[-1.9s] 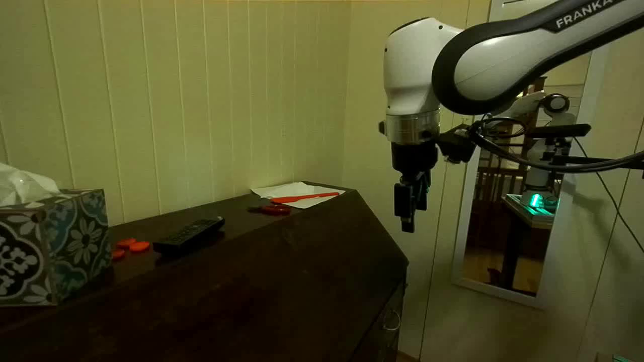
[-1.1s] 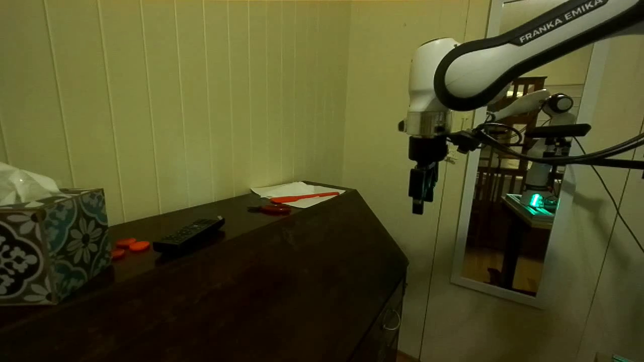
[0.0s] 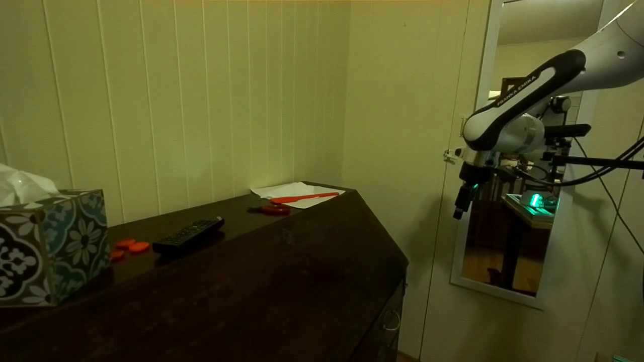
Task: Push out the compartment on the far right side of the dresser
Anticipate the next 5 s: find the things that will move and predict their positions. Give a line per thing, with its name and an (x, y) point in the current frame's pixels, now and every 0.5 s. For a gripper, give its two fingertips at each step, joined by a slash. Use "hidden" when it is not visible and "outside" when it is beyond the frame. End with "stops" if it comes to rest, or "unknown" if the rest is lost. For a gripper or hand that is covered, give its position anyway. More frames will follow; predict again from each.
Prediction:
gripper: (464, 211)/(457, 218) (464, 225)/(452, 231) (452, 252)/(440, 259) (449, 253)/(437, 258) (437, 270)/(424, 276) (425, 274)/(411, 279) (424, 281)/(409, 285) (419, 285)/(408, 287) stops

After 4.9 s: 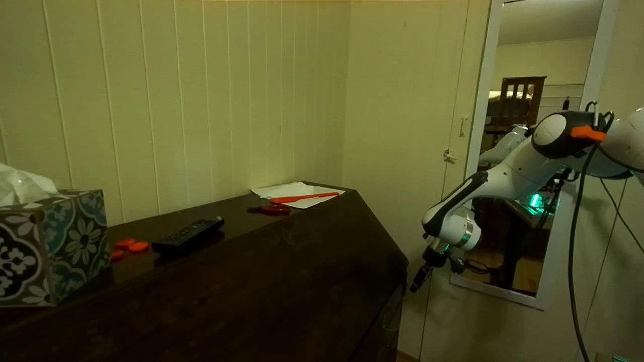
dark wooden sliding compartment: (376, 275) (376, 275) (376, 275) (376, 275) (376, 275) (376, 275) (386, 278) (396, 282) stops
gripper: (417, 288)/(413, 291) (410, 284)/(406, 287) (411, 284)/(406, 288) (412, 282)/(408, 285) (412, 284)/(408, 288) (409, 287)/(407, 289) (415, 289)/(413, 291) (435, 296)/(434, 298) (442, 296)/(439, 299) (443, 286)/(438, 293) (447, 269)/(442, 281)

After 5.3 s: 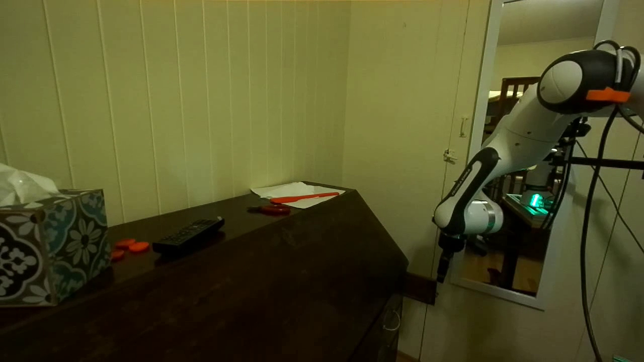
dark wooden sliding compartment: (401, 283) (401, 283) (401, 283) (401, 283) (401, 283) (408, 285) (417, 288) stops
gripper: (444, 268)/(440, 281) (436, 272)/(433, 282) (428, 276)/(426, 284) (424, 281)/(422, 286) (423, 282)/(422, 285) (428, 285)/(427, 288) (445, 291)/(443, 294) (450, 293)/(449, 296) stops

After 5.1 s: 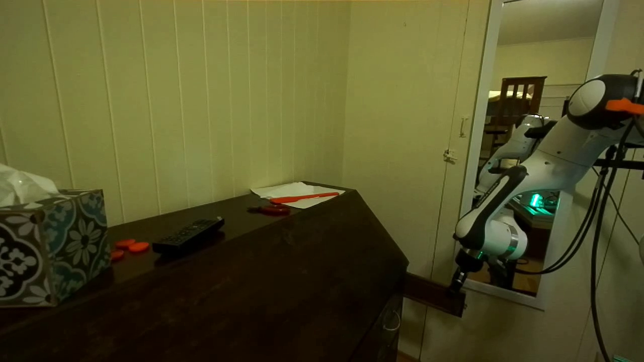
gripper: (450, 293)/(449, 296) (451, 293)/(450, 296) (459, 304)/(457, 311) (461, 298)/(455, 310) (463, 288)/(458, 301) (458, 284)/(455, 296) (458, 286)/(456, 294) (458, 281)/(457, 291) (458, 285)/(457, 291) (459, 289)/(459, 295) (460, 291)/(459, 294)

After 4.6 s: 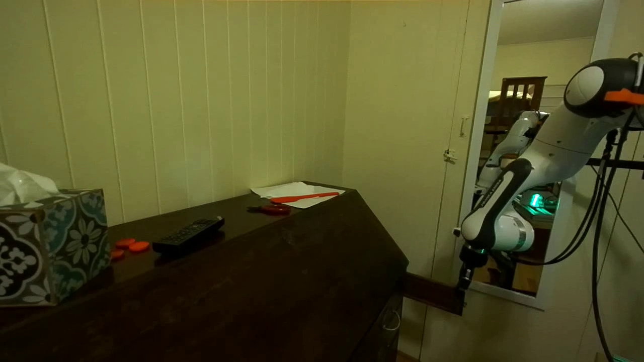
dark wooden sliding compartment: (422, 290) (423, 290) (426, 291) (431, 292) (433, 292) (443, 296) (451, 300) stops
gripper: (459, 290)/(459, 294) (461, 292)/(461, 295) (464, 294)/(464, 297) (471, 295)/(471, 298) (474, 291)/(473, 295) (488, 299)/(488, 303) (503, 306)/(503, 310) (503, 307)/(503, 310) (503, 303)/(503, 306) stops

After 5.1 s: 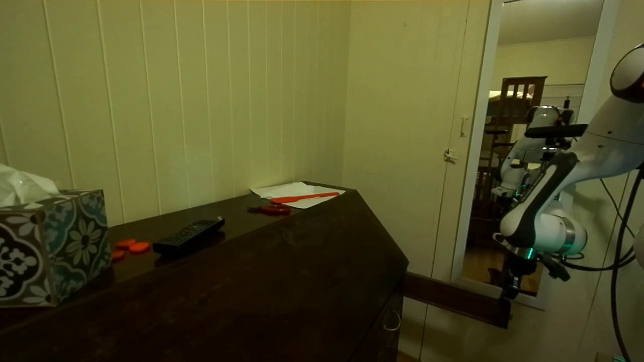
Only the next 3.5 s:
gripper: (503, 301)/(504, 305) (503, 302)/(504, 305) (503, 302)/(504, 305) (503, 305)/(503, 308) (509, 309)/(511, 318) (510, 295)/(514, 309) (502, 282)/(503, 296) (489, 285)/(487, 297)

